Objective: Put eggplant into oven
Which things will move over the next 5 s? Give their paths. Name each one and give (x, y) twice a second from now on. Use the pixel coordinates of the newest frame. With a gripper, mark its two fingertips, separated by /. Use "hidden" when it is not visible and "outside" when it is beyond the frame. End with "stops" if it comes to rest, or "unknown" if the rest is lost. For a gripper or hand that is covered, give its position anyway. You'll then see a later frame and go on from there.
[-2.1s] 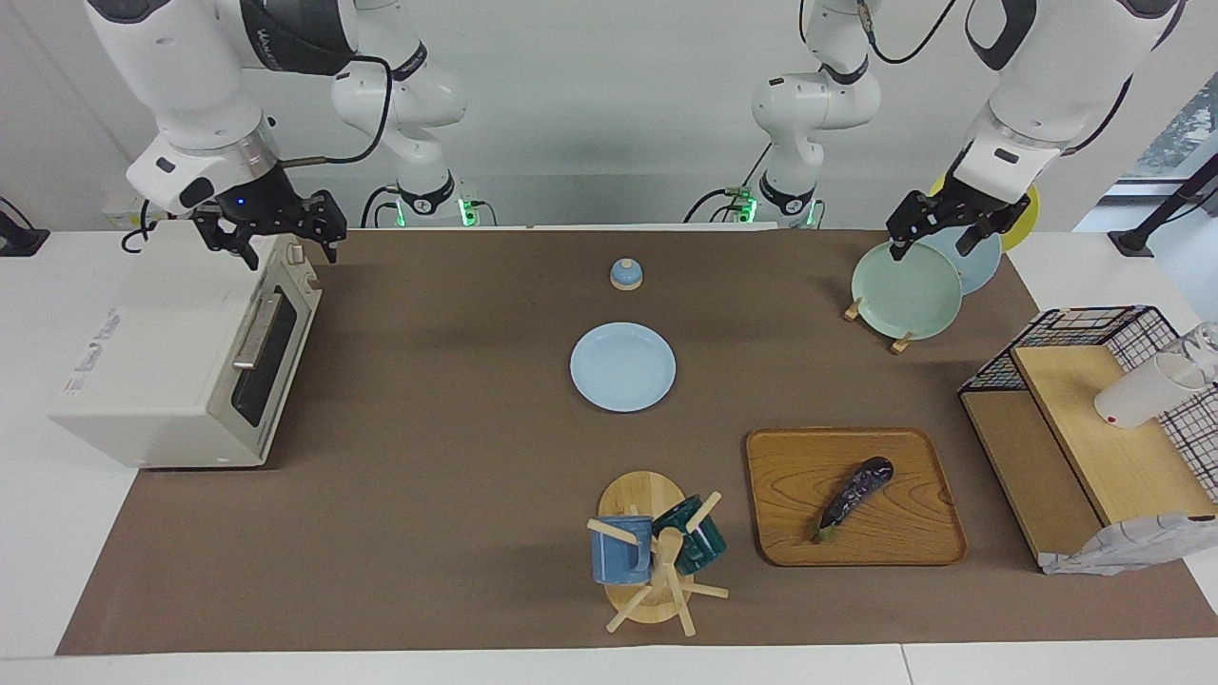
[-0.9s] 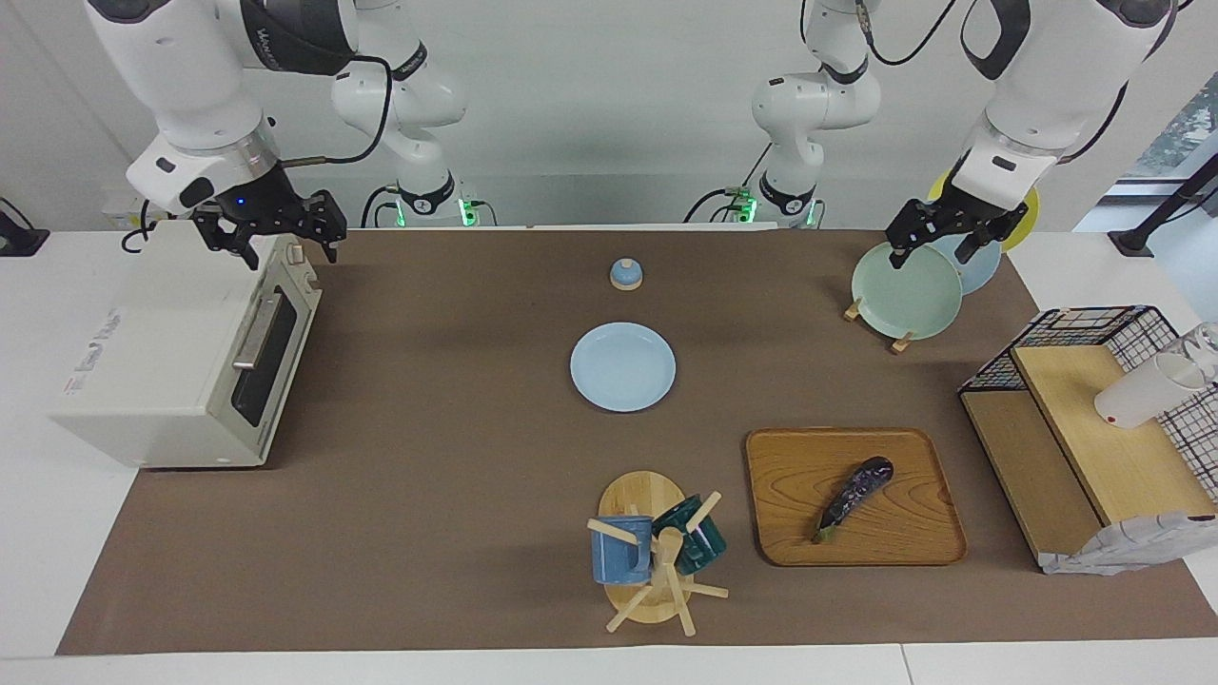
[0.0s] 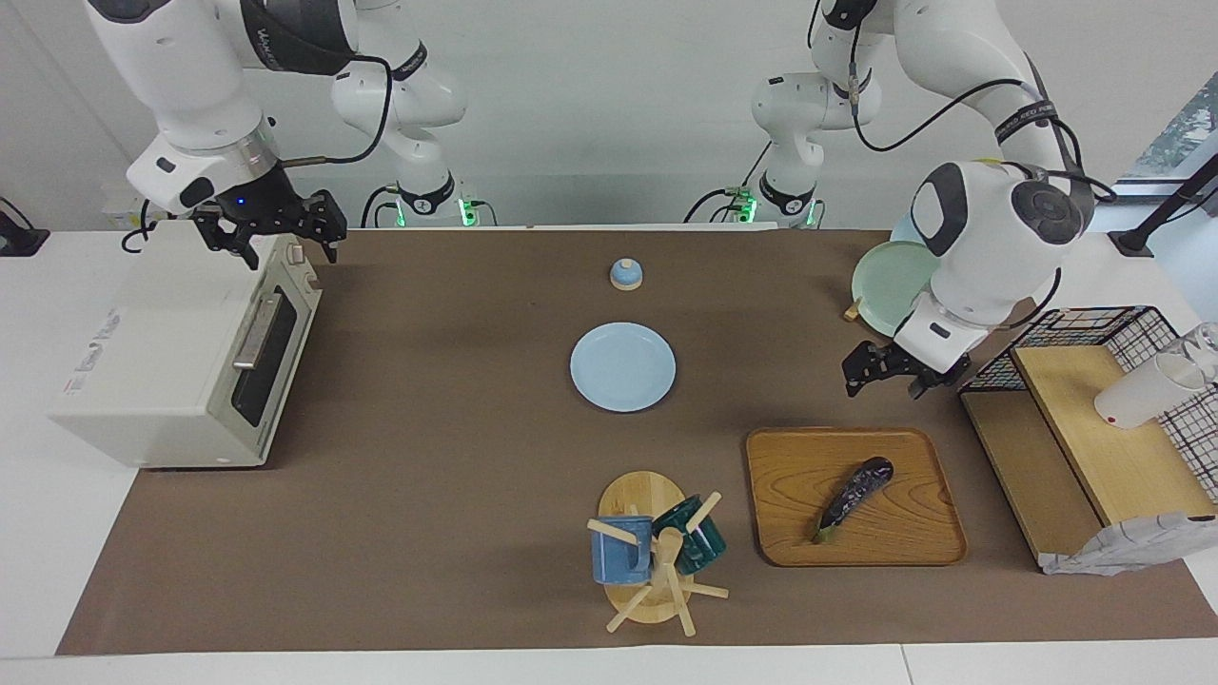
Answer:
dark purple eggplant: (856, 495) (856, 495) (856, 495) (856, 500) (855, 505) (854, 499) (815, 429) (712, 363) (674, 342) (651, 325) (635, 347)
robot's left gripper: (856, 393)/(914, 394) (827, 431)/(884, 445) (839, 467)/(897, 488) (835, 481)/(893, 502) (840, 485)/(883, 501) (850, 480)/(872, 488) (807, 403)/(830, 405) (682, 349)/(703, 347) (662, 332)/(682, 331) (635, 319)/(654, 317) (620, 344)/(639, 342)

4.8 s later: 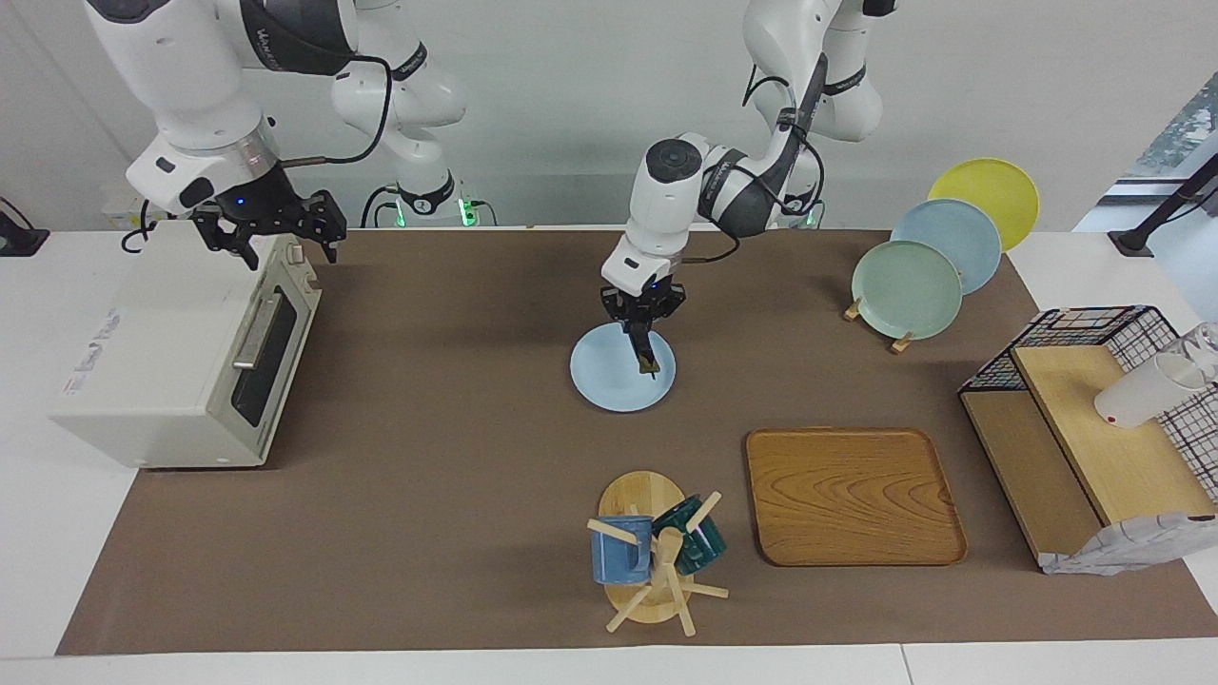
dark purple eggplant: (639, 339) (627, 362) stops
robot's left gripper: (625, 332)/(644, 331) (612, 360)/(630, 358) (609, 365)/(627, 364) (603, 367)/(642, 364) (641, 364)/(693, 355) (742, 367)/(798, 360) (821, 361)/(880, 358) (856, 337)/(916, 333) (904, 282)/(968, 282) (903, 267)/(966, 267) (905, 269)/(968, 269)
robot's right gripper: (257, 265)/(329, 259) (276, 278)/(320, 274) (279, 299)/(280, 299) (279, 311)/(280, 311) (267, 322)/(267, 322) (261, 327)/(262, 327) (294, 338)/(295, 338) (343, 361)/(343, 361) (271, 316)/(272, 316) stops

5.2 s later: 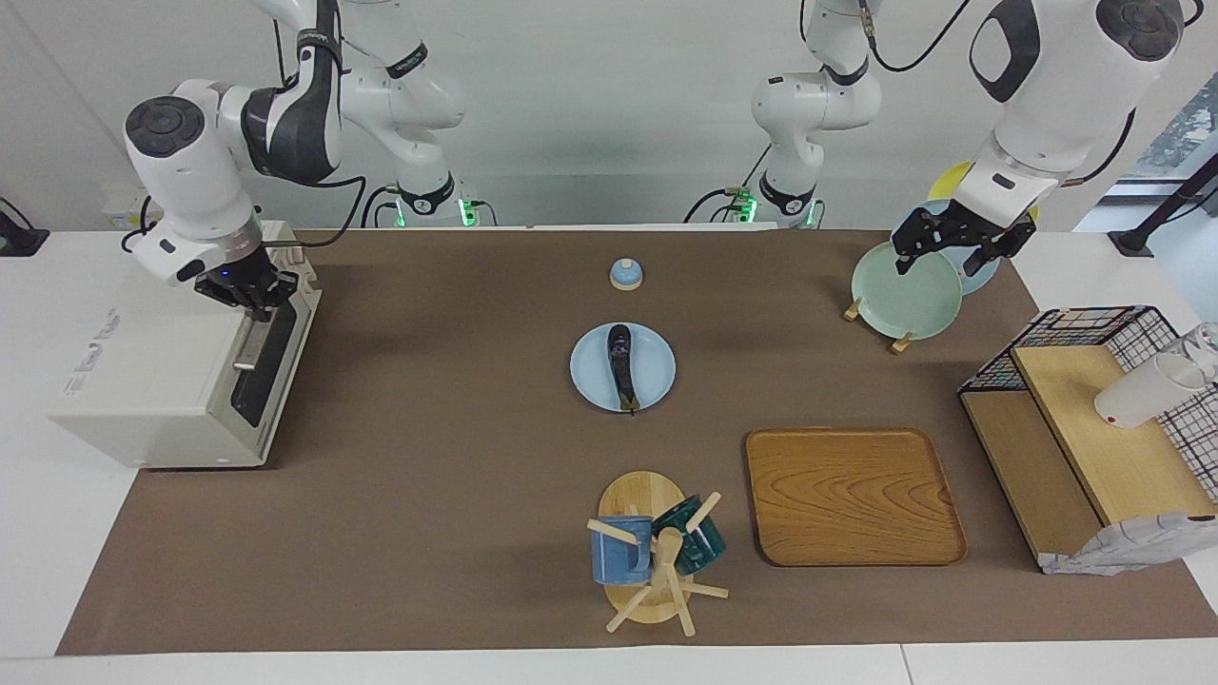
oven door with glass window: (268, 356) (284, 357) (312, 370) (327, 381) stops
robot's right gripper: (263, 317)/(264, 317) (298, 325)/(299, 325) (366, 371)/(367, 371) (383, 390)/(384, 390) (403, 391)/(404, 391) (481, 369)/(497, 368) (546, 327)/(603, 318) (652, 350)/(706, 346) (663, 372)/(705, 365) (657, 368)/(678, 365) (661, 367)/(673, 365)

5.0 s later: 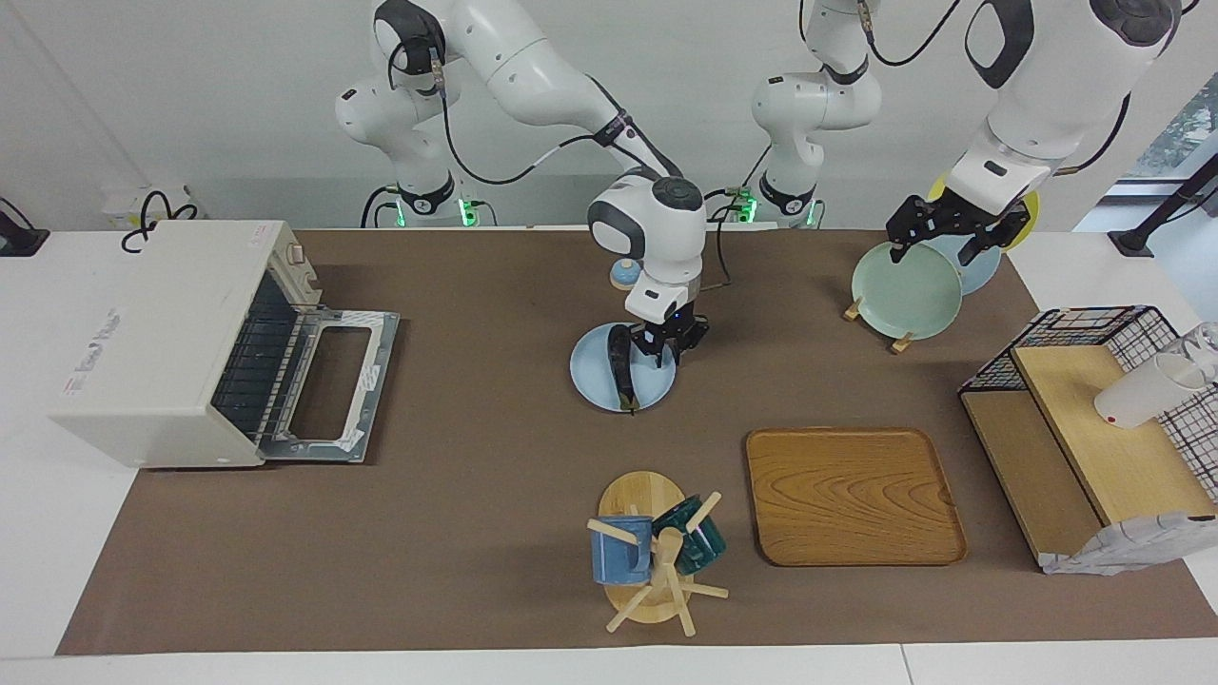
dark purple eggplant: (622, 365) (602, 365) (538, 370) (400, 361) (281, 366) (249, 370) (261, 365) stops
light blue plate: (622, 365) (606, 367) (542, 371) (406, 361) (288, 370) (257, 371) (264, 371) stops
robot's right gripper: (659, 367)/(675, 365) (656, 362)/(658, 362) (590, 364)/(591, 364) (451, 348)/(453, 348) (332, 350)/(334, 350) (314, 351)/(316, 351) (303, 349)/(322, 345) (282, 317)/(346, 302) (265, 284)/(334, 275) (277, 287)/(345, 278) (254, 289)/(324, 282)

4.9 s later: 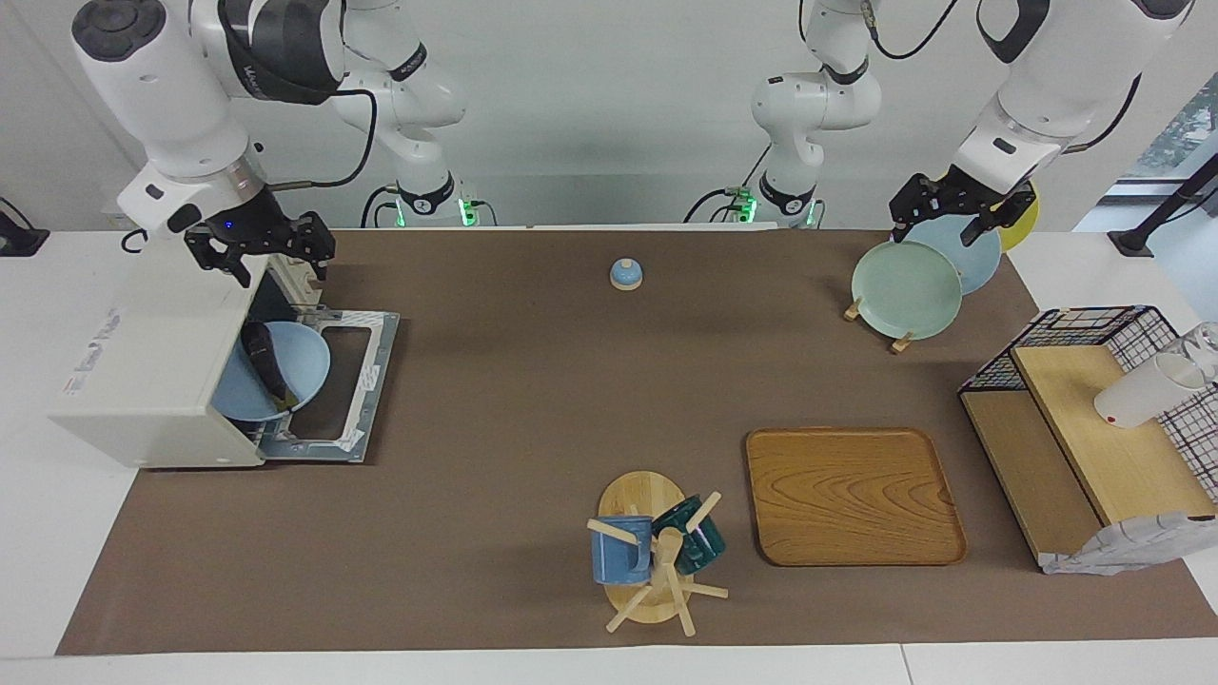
light blue plate: (268, 371) (268, 371) (268, 371) (268, 371) (268, 371) (267, 370) (247, 366) (224, 363) stops
oven door with glass window: (331, 384) (331, 384) (331, 384) (331, 384) (331, 384) (330, 382) (308, 368) (279, 357) (269, 356) stops
robot's right gripper: (249, 283)/(320, 277) (322, 323)/(377, 314) (400, 382)/(402, 382) (403, 389)/(404, 389) (394, 392)/(394, 392) (387, 392)/(387, 392) (355, 375)/(355, 375) (277, 347)/(277, 347) (260, 314)/(261, 314) (275, 300)/(289, 298) (249, 291)/(316, 283)

